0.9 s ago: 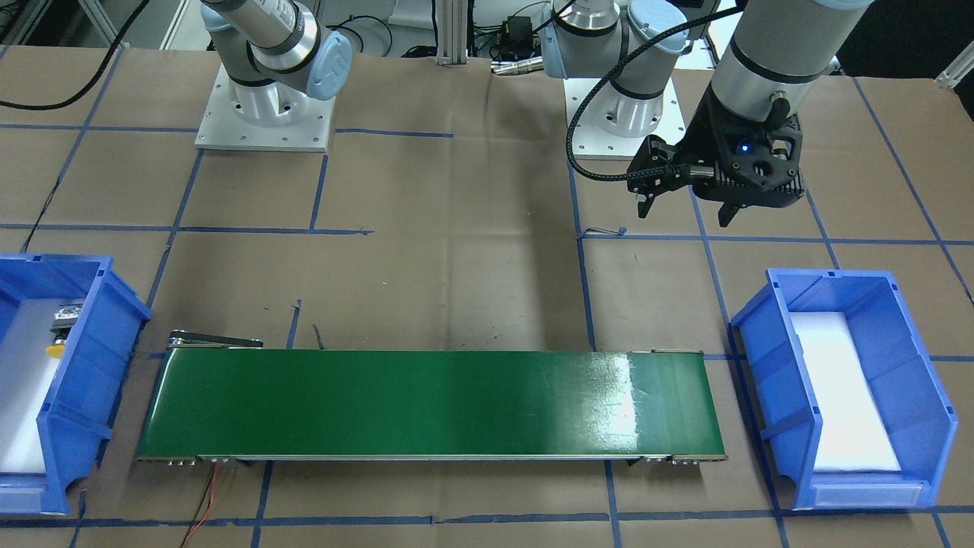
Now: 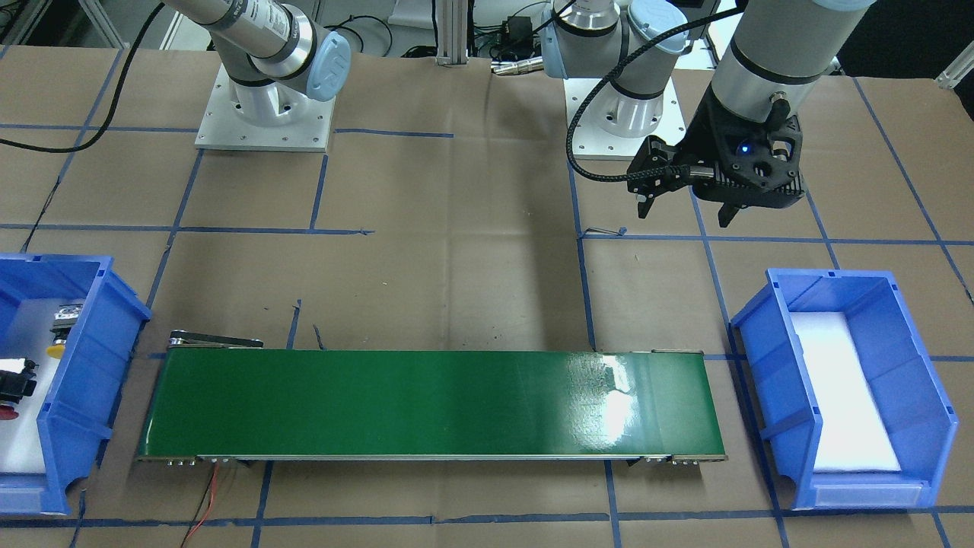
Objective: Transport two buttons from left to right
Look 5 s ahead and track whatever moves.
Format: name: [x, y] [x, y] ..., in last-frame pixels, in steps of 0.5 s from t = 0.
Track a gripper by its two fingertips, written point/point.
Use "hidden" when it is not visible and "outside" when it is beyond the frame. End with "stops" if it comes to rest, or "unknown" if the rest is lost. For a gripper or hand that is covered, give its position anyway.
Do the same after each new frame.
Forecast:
red push button: [6, 390] [23, 402] stops
robot's right gripper: [34, 391]/[9, 388] [49, 402]/[25, 399] [47, 410]/[6, 408] [26, 403]/outside outside [134, 274]/[49, 266] [288, 223]/[206, 223] [293, 180]/[216, 180] [282, 173]/[205, 172] [285, 170]/[209, 169] [288, 167]/[213, 165]

